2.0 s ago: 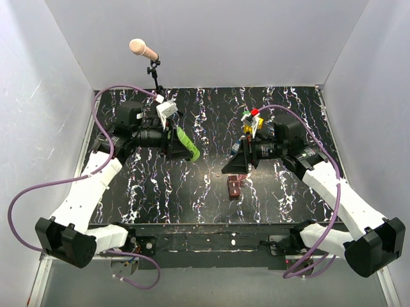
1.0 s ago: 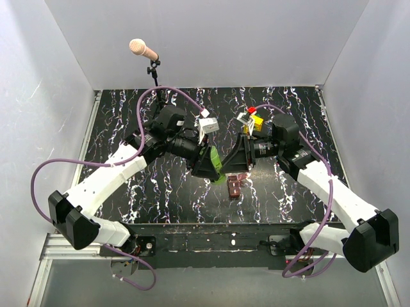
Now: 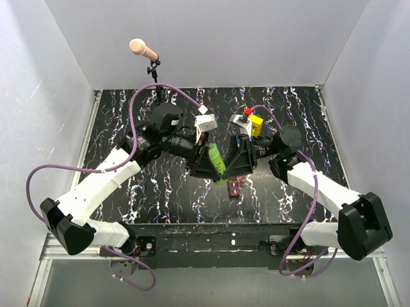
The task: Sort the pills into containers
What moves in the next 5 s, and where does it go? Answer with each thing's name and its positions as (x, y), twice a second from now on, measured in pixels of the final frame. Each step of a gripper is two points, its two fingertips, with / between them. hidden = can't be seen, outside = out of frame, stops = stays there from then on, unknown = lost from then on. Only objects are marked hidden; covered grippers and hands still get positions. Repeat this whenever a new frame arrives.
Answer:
green pill bottle: (217, 165) (217, 164) (213, 157) (216, 164) (219, 170) (224, 176) (224, 177) (224, 177) (223, 178) (225, 177) (228, 173)
green bottle cap: (212, 148) (209, 148) (208, 141) (212, 147) (217, 154) (224, 159) (225, 160) (224, 160) (222, 162) (220, 161) (222, 158)
robot's left gripper: (220, 169)/(221, 177) (217, 166)/(220, 175) (213, 161)/(219, 167) (216, 160)/(221, 167) (218, 175)/(221, 183) (225, 180)/(228, 188) (224, 182)/(228, 189) (220, 179)/(226, 186) (218, 179)/(223, 188) (226, 178)/(227, 188) (228, 178)/(229, 188)
robot's right gripper: (222, 176)/(217, 172) (221, 174)/(216, 171) (220, 170)/(221, 165) (223, 170)/(227, 162) (224, 166)/(226, 157) (223, 164)/(225, 157) (222, 164)/(225, 157) (223, 164)/(223, 164) (224, 178)/(228, 168) (228, 192)/(225, 178) (226, 189)/(222, 181)

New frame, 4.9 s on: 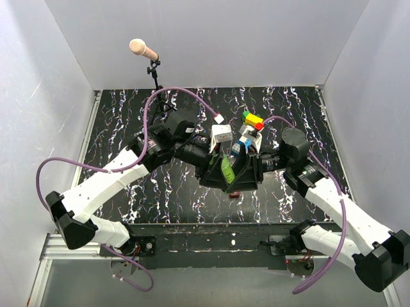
green pill bottle: (227, 173) (229, 172) (228, 170) (227, 163) (227, 161) (229, 159) (232, 157) (236, 155) (238, 153) (229, 155) (223, 166)
green bottle cap: (222, 158) (223, 157) (221, 155) (218, 150) (219, 145) (222, 142) (228, 140) (234, 138) (239, 136) (232, 138) (227, 149)
robot's left gripper: (228, 178)/(230, 188) (230, 176)/(231, 186) (228, 173)/(231, 183) (228, 167)/(232, 175) (232, 151)/(238, 156) (238, 151)/(244, 157) (230, 148)/(240, 156) (223, 141)/(234, 151) (242, 146)/(247, 151) (233, 147)/(239, 153) (225, 161)/(231, 169)
robot's right gripper: (226, 188)/(222, 180) (230, 193)/(223, 180) (228, 190)/(223, 181) (226, 183)/(224, 173) (223, 177)/(223, 169) (222, 174)/(222, 165) (222, 171)/(223, 165) (227, 164)/(229, 160) (230, 161)/(232, 157) (230, 161)/(236, 155) (227, 153)/(234, 145)

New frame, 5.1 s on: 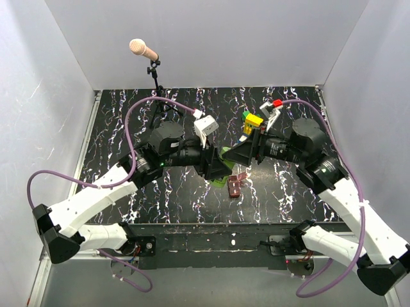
green pill bottle: (222, 170) (222, 171) (228, 169) (230, 167) (229, 166) (222, 161) (222, 163) (221, 164) (219, 171) (226, 180) (226, 171)
green bottle cap: (227, 153) (228, 154) (234, 152) (236, 151) (235, 150) (226, 150) (225, 152) (224, 154) (224, 160) (234, 169) (232, 160)
robot's left gripper: (225, 163)/(232, 171) (225, 164)/(232, 171) (218, 160)/(230, 173) (229, 167)/(236, 174) (227, 168)/(234, 175) (215, 163)/(223, 172) (211, 167)/(220, 176) (209, 168)/(218, 177) (214, 175)/(220, 185) (226, 186)/(227, 196) (223, 174)/(228, 184)
robot's right gripper: (223, 154)/(230, 149) (222, 157)/(227, 155) (228, 155)/(233, 153) (230, 153)/(236, 151) (228, 153)/(237, 152) (222, 151)/(233, 151) (221, 153)/(228, 154) (219, 154)/(225, 155) (224, 163)/(226, 159) (236, 176)/(234, 163) (229, 164)/(234, 154)

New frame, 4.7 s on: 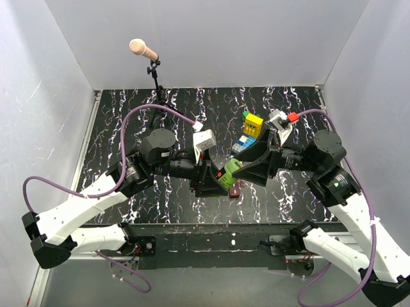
green pill bottle: (226, 177) (226, 166) (222, 162) (222, 164) (222, 166) (226, 175) (229, 182) (229, 182) (228, 182) (227, 180) (226, 177)
green bottle cap: (234, 166) (231, 155) (226, 154) (225, 156) (226, 157) (232, 164) (238, 171) (240, 171) (243, 166) (247, 153) (253, 146)
robot's left gripper: (226, 181)/(228, 191) (219, 170)/(226, 180) (211, 166)/(219, 175) (210, 167)/(218, 176) (211, 169)/(219, 178) (223, 179)/(227, 189) (229, 187)/(229, 198) (229, 187)/(229, 198) (227, 187)/(227, 199) (225, 188)/(225, 199) (224, 182)/(227, 192)
robot's right gripper: (233, 172)/(233, 157) (228, 158)/(235, 151) (222, 146)/(234, 148) (220, 155)/(226, 158) (222, 156)/(227, 157) (233, 168)/(233, 161) (239, 177)/(237, 166) (241, 178)/(239, 166) (242, 173)/(242, 160) (245, 157)/(250, 147) (250, 148)/(259, 146)

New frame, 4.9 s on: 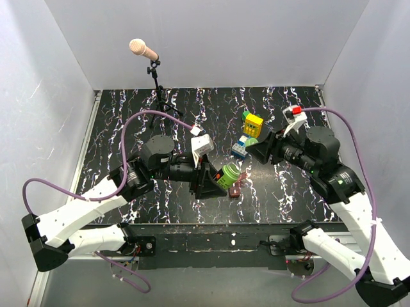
green bottle cap: (251, 144) (262, 158) (274, 172) (277, 175) (278, 175) (278, 175) (278, 175) (278, 175) (278, 175) hidden hidden
robot's left gripper: (225, 182)/(227, 193) (225, 181)/(228, 192) (225, 181)/(228, 192) (225, 182)/(228, 192) (225, 182)/(228, 192) (225, 183)/(228, 194) (222, 181)/(226, 192) (214, 179)/(218, 190) (215, 179)/(219, 190) (215, 177)/(219, 188) (215, 174)/(218, 185)
robot's right gripper: (248, 147)/(256, 144) (263, 159)/(272, 163) (273, 169)/(282, 174) (275, 170)/(284, 176) (272, 170)/(286, 180) (270, 169)/(286, 179) (263, 161)/(281, 168) (253, 165)/(268, 167) (251, 167)/(266, 169) (250, 171)/(266, 175) (247, 173)/(260, 177)

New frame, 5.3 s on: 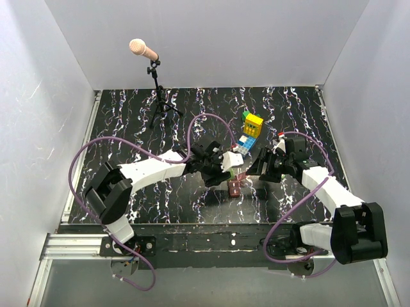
green pill bottle: (226, 173) (229, 171) (230, 170) (231, 170) (232, 170) (232, 170) (232, 170) (226, 168) (222, 165) (219, 157) (218, 158)
robot's left gripper: (216, 173)/(219, 184) (218, 172)/(220, 182) (216, 171)/(218, 182) (216, 173)/(217, 183) (215, 174)/(217, 184) (216, 174)/(217, 184) (216, 173)/(218, 184) (216, 168)/(219, 179) (217, 166)/(221, 176) (217, 158)/(222, 169) (219, 158)/(222, 170)
robot's right gripper: (247, 172)/(258, 177) (248, 171)/(259, 177) (248, 171)/(259, 177) (248, 173)/(259, 179) (248, 174)/(259, 180) (248, 174)/(259, 180) (249, 173)/(259, 180) (249, 171)/(261, 178) (252, 168)/(266, 175) (257, 166)/(272, 173) (271, 168)/(289, 176)

